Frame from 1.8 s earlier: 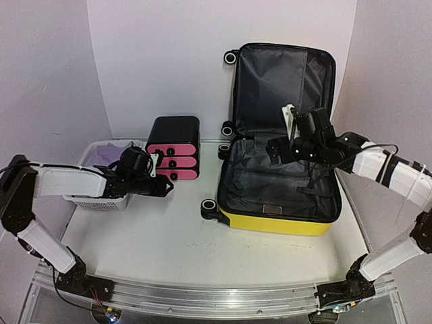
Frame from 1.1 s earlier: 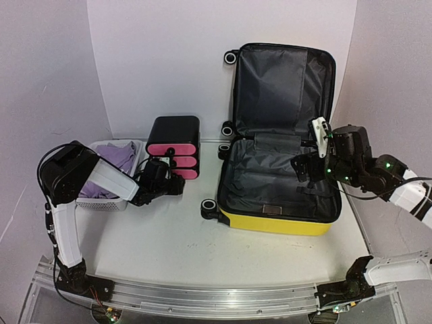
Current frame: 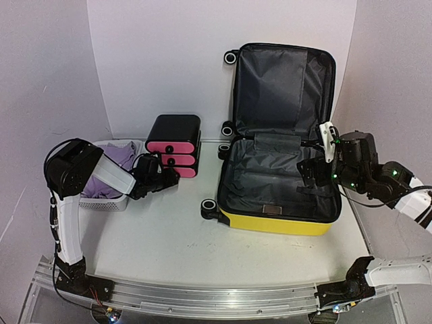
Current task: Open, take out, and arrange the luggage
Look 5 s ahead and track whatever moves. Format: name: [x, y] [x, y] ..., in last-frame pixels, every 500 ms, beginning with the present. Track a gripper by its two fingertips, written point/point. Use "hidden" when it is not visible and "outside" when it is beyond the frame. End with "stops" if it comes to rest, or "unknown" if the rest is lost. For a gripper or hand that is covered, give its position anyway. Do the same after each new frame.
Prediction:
pink drawer with black knob: [173, 169] [172, 169] [172, 172] [170, 179] [169, 183] stops
robot's left gripper: [167, 179]/[178, 175] [167, 175]/[174, 171] [167, 177]/[172, 173] [164, 193]/[169, 191] [163, 201]/[174, 196] [152, 187]/[169, 185] [151, 167]/[172, 170] [140, 170]/[160, 173] [139, 173]/[156, 179] [134, 174]/[152, 180] [132, 175]/[151, 179]
robot's right gripper: [298, 165]/[325, 157] [299, 166]/[326, 158] [296, 169]/[323, 161] [287, 174]/[313, 166] [281, 178]/[307, 169] [270, 189]/[293, 181] [268, 203]/[291, 198] [257, 208]/[283, 206] [262, 212]/[289, 211] [261, 213]/[282, 214] [265, 206]/[284, 207]

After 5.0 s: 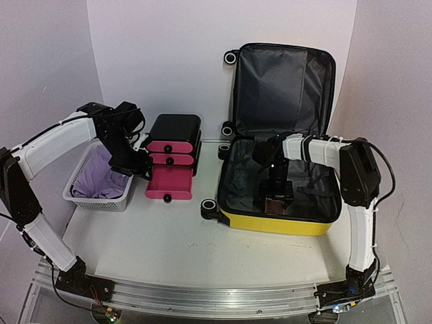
small brown square case: [275, 207] [253, 182] [199, 181] hidden hidden [176, 182] stops
robot's left gripper: [132, 175]/[151, 180] [124, 175]/[145, 176] [128, 165]/[145, 165] [124, 169]/[139, 167] [125, 171]/[140, 169] [127, 174]/[142, 171] [153, 198]/[166, 198] [164, 205]/[178, 207] [161, 200]/[172, 201] [163, 195]/[173, 195] [165, 195]/[172, 196]
robot's right gripper: [265, 208]/[284, 209] [250, 177]/[268, 179] [184, 171]/[200, 167] [174, 169]/[191, 166] [172, 176]/[189, 175] [165, 177]/[189, 172] [230, 141]/[258, 137] [262, 167]/[289, 160] [275, 165]/[303, 158] [279, 166]/[307, 159] [281, 165]/[309, 158]

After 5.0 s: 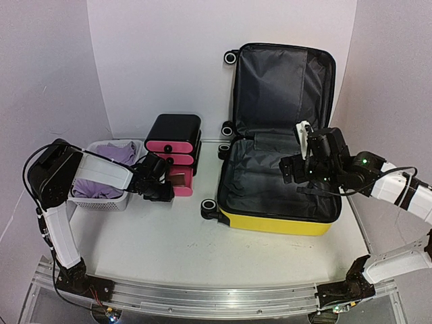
small brown square case: [177, 180] [176, 174] [175, 172] [174, 174] [173, 175] [173, 176] [173, 175] [173, 172] stops
pink drawer with black knob: [170, 180] [169, 175] [168, 173] [167, 176] [166, 176] [165, 176] [165, 176] [165, 174] stops
robot's left gripper: [165, 195]/[172, 195] [163, 188]/[170, 188] [162, 184]/[169, 184] [160, 189]/[167, 189] [157, 185]/[169, 184] [155, 189]/[166, 185] [154, 186]/[164, 180] [158, 179]/[165, 174] [162, 168]/[167, 164] [152, 182]/[161, 178] [160, 182]/[169, 178]

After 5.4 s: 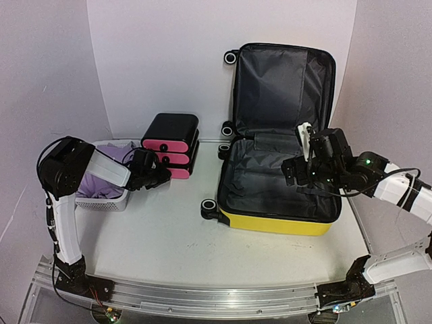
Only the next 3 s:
robot's left gripper: [164, 177]/[170, 174] [162, 176]/[170, 171] [159, 181]/[168, 175] [158, 177]/[167, 169] [158, 176]/[168, 167] [162, 175]/[174, 165] [90, 89]/[116, 85]
robot's right gripper: [283, 167]/[311, 160] [284, 168]/[312, 160] [284, 169]/[312, 161] [286, 168]/[314, 161] [287, 167]/[315, 160] [291, 170]/[319, 163] [331, 150]/[357, 153]

